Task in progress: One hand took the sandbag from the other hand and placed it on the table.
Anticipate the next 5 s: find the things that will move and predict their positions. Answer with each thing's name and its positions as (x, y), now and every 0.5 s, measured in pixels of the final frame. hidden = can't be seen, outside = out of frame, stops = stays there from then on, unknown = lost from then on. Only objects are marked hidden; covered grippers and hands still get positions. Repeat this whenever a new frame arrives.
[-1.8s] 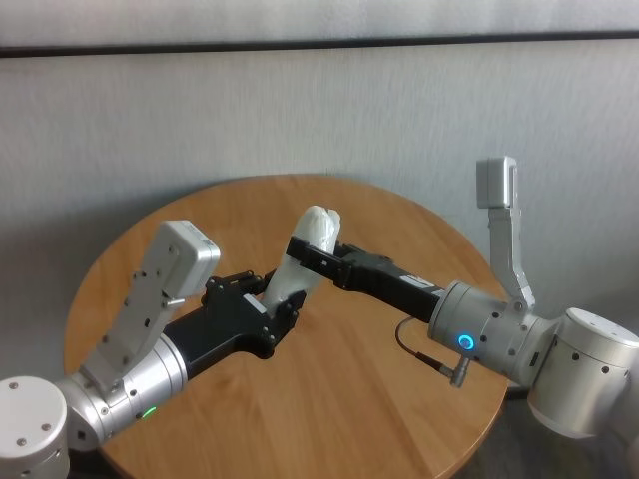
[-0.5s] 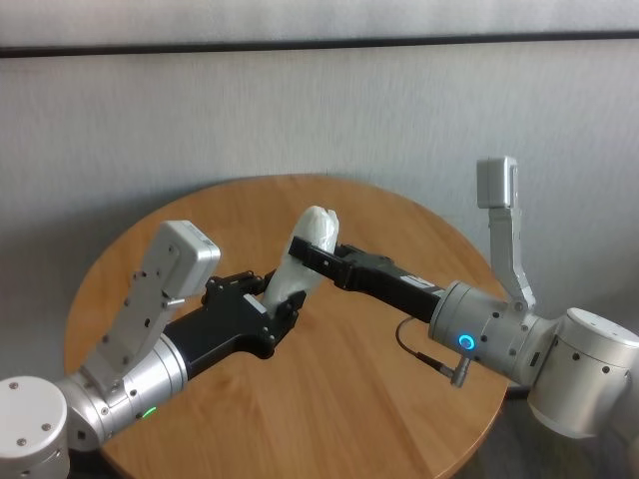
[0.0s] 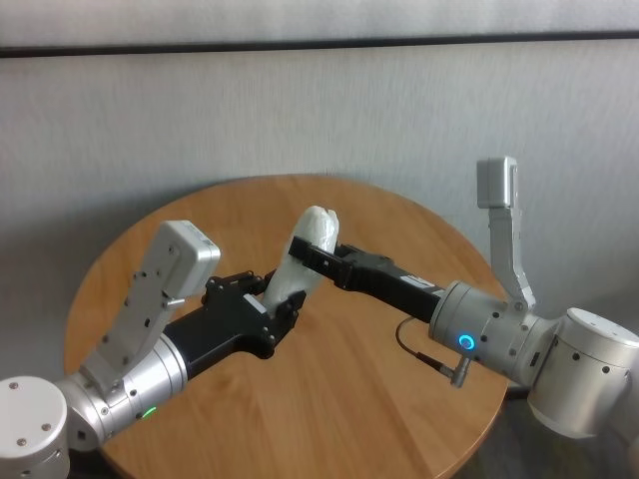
white sandbag: (300, 261) (300, 260) (300, 261) (299, 264) (302, 265) (305, 264) (305, 264) (306, 263) (311, 262) (321, 255) (333, 256)
robot's left gripper: (287, 289) (287, 289) (287, 289) (288, 288) (288, 288) (287, 289) (287, 289) (287, 289) (280, 275) (245, 260) (222, 259)
robot's right gripper: (318, 250) (317, 249) (316, 250) (312, 253) (315, 253) (319, 251) (319, 251) (319, 249) (325, 249) (335, 239) (348, 235)

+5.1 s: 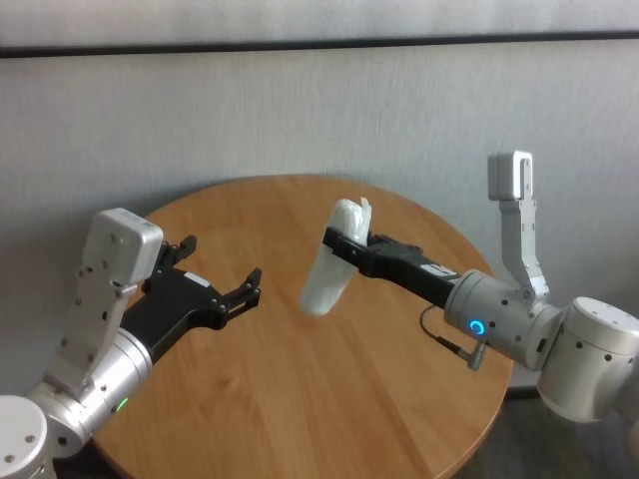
white sandbag: (335, 256) (351, 258) (376, 256) (401, 260) (418, 269) (426, 273) (436, 280) (444, 288) stops
robot's right gripper: (350, 239) (362, 241) (389, 237) (411, 243) (430, 250) (438, 253) (446, 260) (456, 270) stops

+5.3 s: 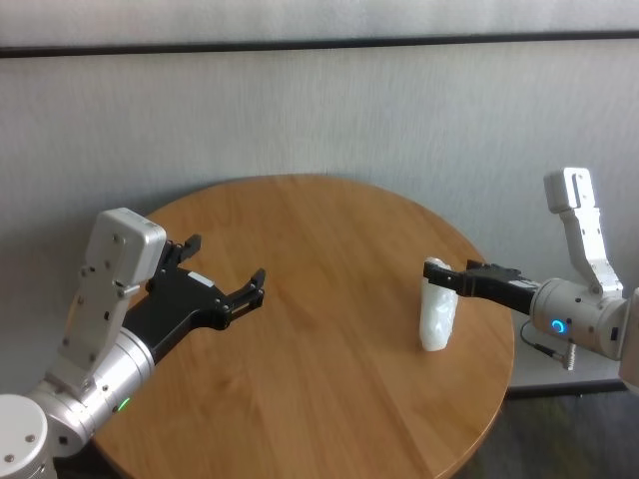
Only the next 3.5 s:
robot's right gripper: (455, 269) (456, 270) (456, 270) (444, 253) (403, 234) (366, 228) (348, 225) (350, 225)

